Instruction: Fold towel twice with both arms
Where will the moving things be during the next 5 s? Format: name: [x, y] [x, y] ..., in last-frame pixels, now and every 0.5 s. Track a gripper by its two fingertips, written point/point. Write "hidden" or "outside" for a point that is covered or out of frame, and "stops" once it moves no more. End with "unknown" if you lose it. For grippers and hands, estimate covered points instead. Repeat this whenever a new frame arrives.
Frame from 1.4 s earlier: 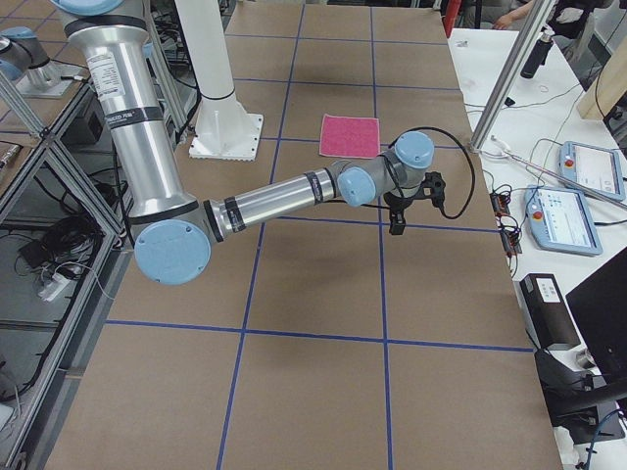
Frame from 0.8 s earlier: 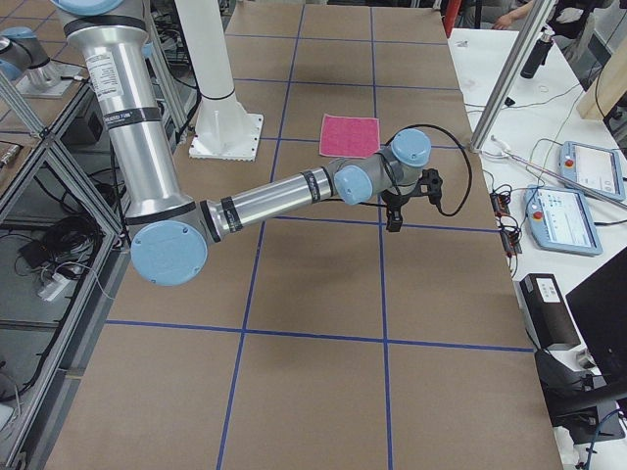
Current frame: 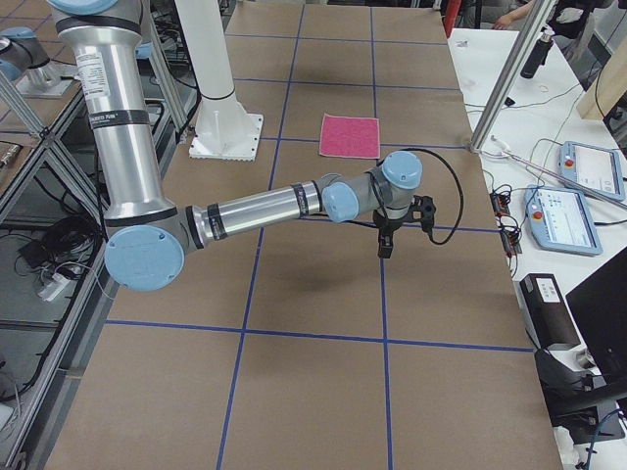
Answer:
robot's left gripper: outside/[367, 1] outside/[362, 3] outside/[363, 3] outside/[363, 4] outside/[362, 5] outside/[361, 5] [358, 8]/[359, 14] [358, 17]/[360, 22] [357, 21]/[359, 26] stops
robot's right gripper: [382, 226]/[382, 254] [375, 242]/[371, 270] [373, 247]/[368, 276] [372, 251]/[366, 279] [367, 256]/[363, 283] [363, 256]/[360, 283] [358, 242]/[357, 269] [344, 201]/[341, 225] [330, 166]/[324, 188] [324, 144]/[313, 162] [328, 133]/[312, 148]

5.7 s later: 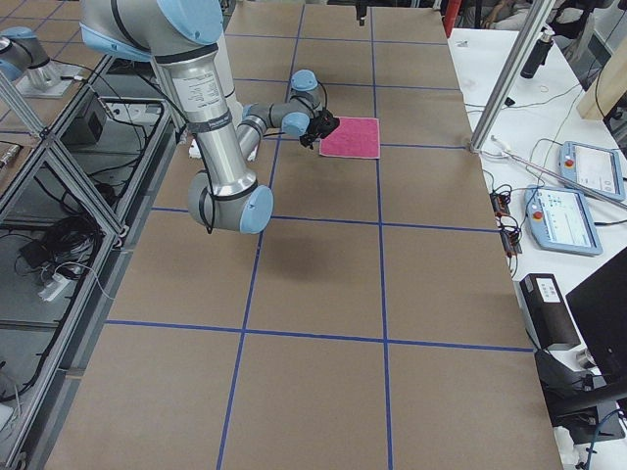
robot's left gripper: [358, 22]/[361, 27] [358, 23]/[361, 28] [358, 23]/[361, 28] [358, 23]/[361, 28] [358, 23]/[361, 28] [358, 23]/[361, 28] [358, 22]/[361, 28] [359, 28]/[363, 32] [358, 49]/[365, 54] [347, 76]/[355, 82] [324, 98]/[333, 105]
robot's right gripper: [329, 134]/[313, 148] [326, 137]/[311, 150] [326, 142]/[313, 153] [326, 146]/[314, 156] [325, 149]/[316, 156] [322, 151]/[319, 154] [321, 152]/[321, 152] [322, 150]/[322, 150] [320, 148]/[320, 148] [318, 151]/[318, 151] [314, 151]/[314, 151]

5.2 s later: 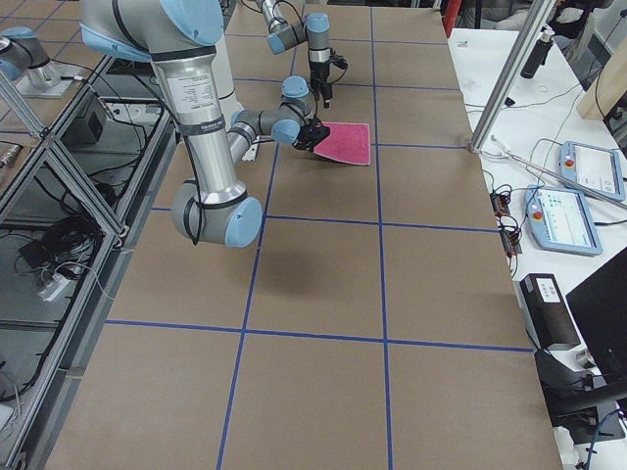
robot's left gripper: [318, 102]/[327, 109] [310, 108]/[318, 114] [308, 112]/[314, 118] [308, 116]/[312, 120] [308, 117]/[312, 121] stops

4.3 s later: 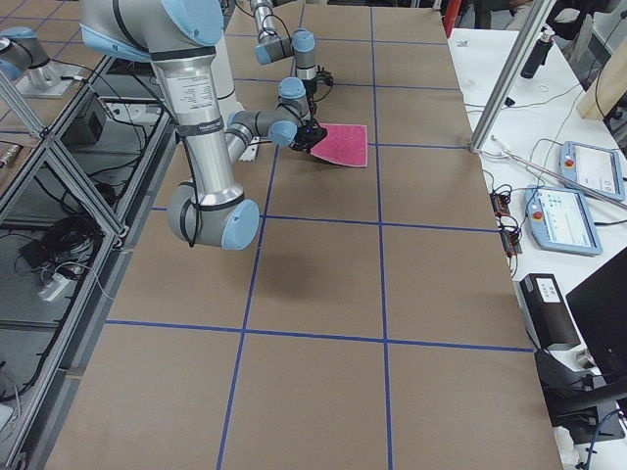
robot's left gripper: [310, 121]/[311, 123] [310, 121]/[311, 123] [310, 122]/[311, 123] [311, 123]/[311, 123] [311, 118]/[311, 118] [311, 114]/[311, 114] [328, 111]/[328, 111] [341, 115]/[341, 115] [352, 115]/[352, 115] [357, 117]/[357, 117] [358, 117]/[358, 117]
robot's right gripper: [309, 152]/[309, 152] [309, 151]/[309, 152] [309, 151]/[309, 151] [309, 151]/[309, 151] [308, 149]/[308, 149] [308, 145]/[308, 145] [328, 144]/[328, 144] [344, 145]/[344, 145] [354, 147]/[354, 147] [360, 148]/[360, 148] [362, 148]/[362, 148]

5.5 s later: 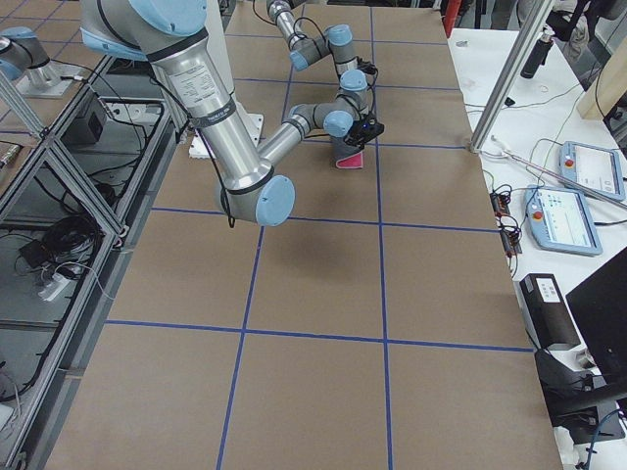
robot's left gripper: [358, 117]/[358, 117] [358, 118]/[358, 118] [360, 117]/[360, 117] [358, 116]/[363, 118] [358, 110]/[369, 115] stops
robot's right gripper: [362, 148]/[362, 148] [358, 147]/[358, 148] [358, 150]/[358, 150] [359, 150]/[357, 151] [363, 148]/[354, 153] [351, 155]/[341, 159] [344, 158]/[335, 162] [342, 160]/[333, 164] [339, 163]/[334, 165] [338, 162]/[338, 162] [333, 152]/[333, 152]

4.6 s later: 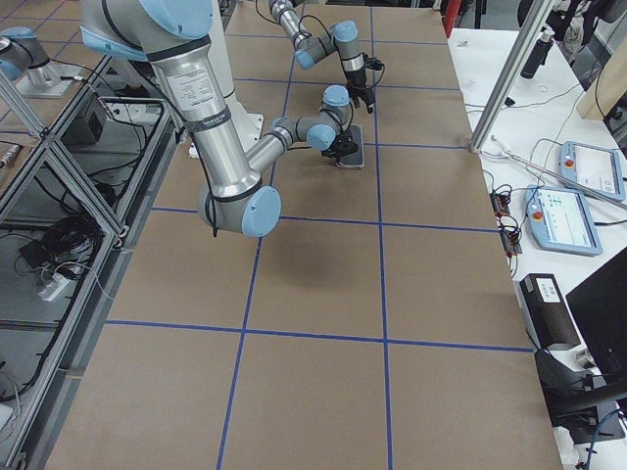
pink and gray towel: [349, 146] [340, 143] [332, 141] [326, 139] [321, 137] stops
robot's left gripper: [359, 109]/[371, 113] [359, 108]/[371, 112] [357, 106]/[369, 109] [354, 102]/[366, 105] [354, 100]/[367, 103] [347, 96]/[359, 99] [323, 101]/[336, 104] [292, 117]/[304, 120] [281, 123]/[293, 126] [282, 127]/[293, 130] [285, 131]/[293, 134]
robot's right gripper: [338, 161]/[338, 161] [329, 149]/[329, 149] [309, 141]/[309, 141] [296, 131]/[296, 131] [294, 127]/[294, 127] [305, 127]/[294, 129] [347, 133]/[325, 139] [365, 145]/[344, 153] stops

